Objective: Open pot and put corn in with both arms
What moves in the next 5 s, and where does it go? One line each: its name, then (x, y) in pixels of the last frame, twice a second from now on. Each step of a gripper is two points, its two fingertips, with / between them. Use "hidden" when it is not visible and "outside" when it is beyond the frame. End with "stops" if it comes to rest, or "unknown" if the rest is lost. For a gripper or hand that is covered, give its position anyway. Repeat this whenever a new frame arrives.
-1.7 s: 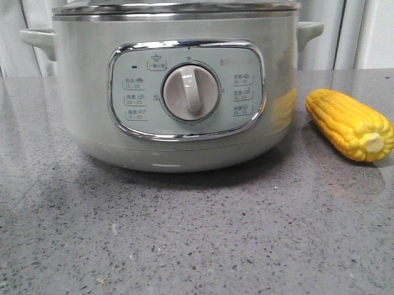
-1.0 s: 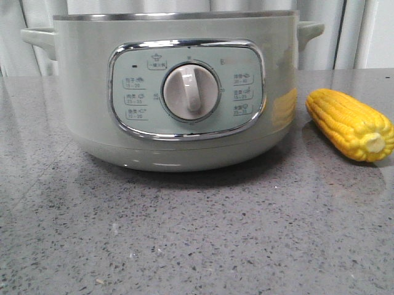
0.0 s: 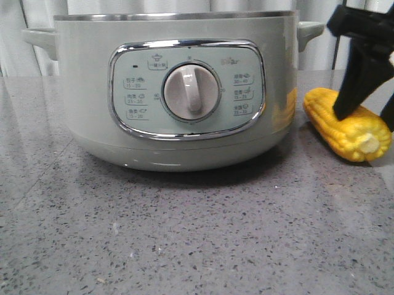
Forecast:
glass pot lid: hidden hidden hidden (14, 113) (22, 125) (29, 135) (30, 141) stops
yellow corn cob: (347, 125) (363, 125) hidden hidden hidden (190, 20) hidden hidden hidden hidden hidden
right gripper: (339, 119)/(387, 128) (371, 127)/(393, 134) outside outside outside (181, 18)/(225, 19) (172, 12)/(233, 16) outside outside outside outside

